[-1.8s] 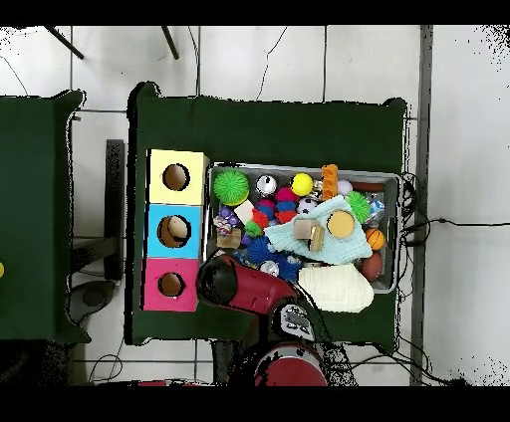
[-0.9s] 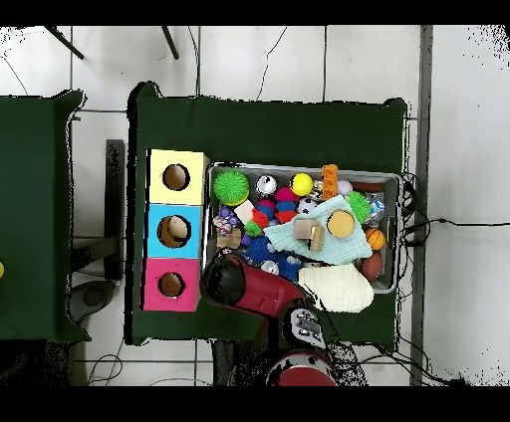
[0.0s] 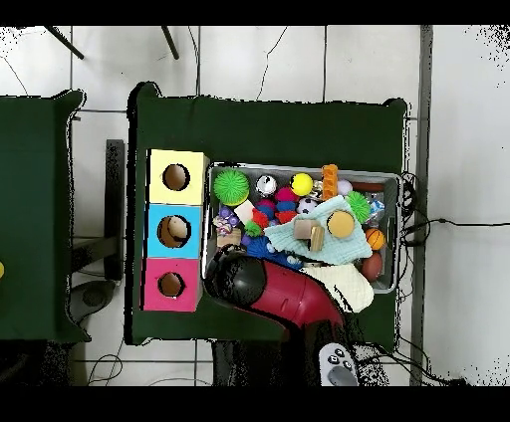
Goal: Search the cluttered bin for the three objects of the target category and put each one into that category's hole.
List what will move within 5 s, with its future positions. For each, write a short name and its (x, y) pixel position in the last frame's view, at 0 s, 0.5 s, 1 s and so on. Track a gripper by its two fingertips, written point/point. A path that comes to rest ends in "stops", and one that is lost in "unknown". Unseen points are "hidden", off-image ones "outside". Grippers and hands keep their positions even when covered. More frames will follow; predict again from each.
gripper: (235, 257)/(246, 268) (243, 252)/(254, 264) (248, 258)/(258, 270) (255, 262)/(255, 262) (265, 252)/(265, 252) (259, 254)/(259, 254) (255, 255)/(257, 256) (249, 249)/(260, 260) (250, 247)/(260, 259) (249, 238)/(259, 249) (252, 228)/(252, 228)

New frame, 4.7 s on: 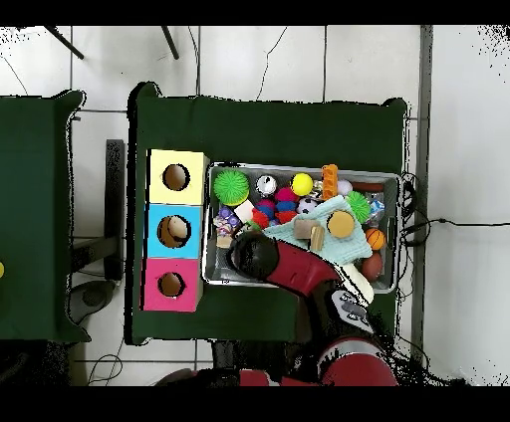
clear plastic bottle: (239, 262) (239, 262) (239, 262) (239, 262) (238, 262) hidden hidden hidden (226, 262) stops
gripper: (248, 232)/(257, 240) (253, 227)/(253, 227) (254, 227)/(254, 227) (244, 223)/(255, 232) (242, 225)/(253, 234) (241, 232)/(252, 242) (239, 237)/(251, 247) (237, 244)/(248, 253) (232, 257)/(243, 265) (230, 261)/(242, 269) (242, 268)/(242, 268)

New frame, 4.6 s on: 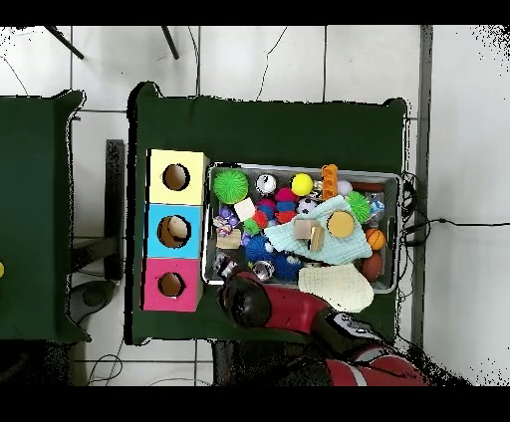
silver can: (263, 271) (264, 270) (264, 269) (263, 269) (259, 268) (259, 268) (253, 268) (243, 266) stops
gripper: (231, 261)/(243, 269) (242, 271)/(242, 271) (245, 271)/(245, 271) (244, 270)/(244, 270) (230, 262)/(241, 268) (230, 262)/(242, 268) (230, 267)/(242, 274) (230, 279)/(243, 287) (215, 289)/(229, 296) (203, 300)/(217, 307) (206, 305)/(219, 311)

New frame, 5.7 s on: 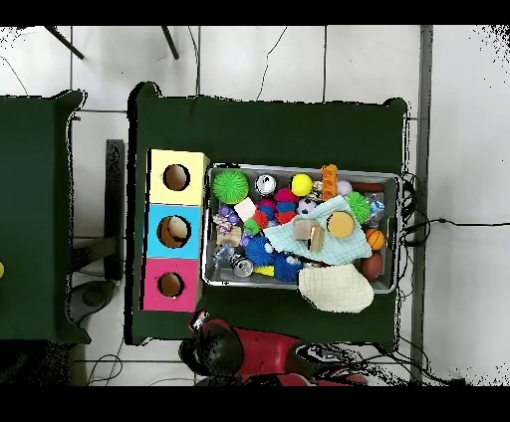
gripper: (205, 315)/(217, 322) (205, 309)/(217, 317) (196, 333)/(209, 340) (192, 361)/(205, 367) (200, 353)/(213, 361) (205, 347)/(217, 355) (208, 332)/(220, 340) (212, 308)/(223, 317) (212, 299)/(223, 307) (216, 296)/(228, 304) (221, 292)/(234, 301)

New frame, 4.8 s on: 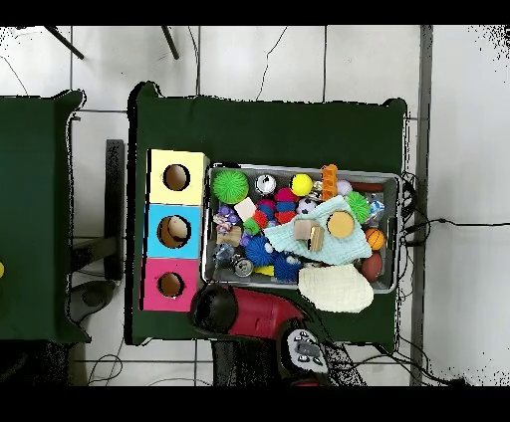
gripper: (220, 290)/(232, 298) (225, 293)/(238, 303) (236, 287)/(248, 297) (244, 269)/(255, 279) (243, 253)/(254, 262) (234, 238)/(246, 247) (236, 232)/(247, 240) (234, 244)/(245, 253) (231, 246)/(243, 254) (226, 245)/(238, 252) (223, 253)/(235, 260)

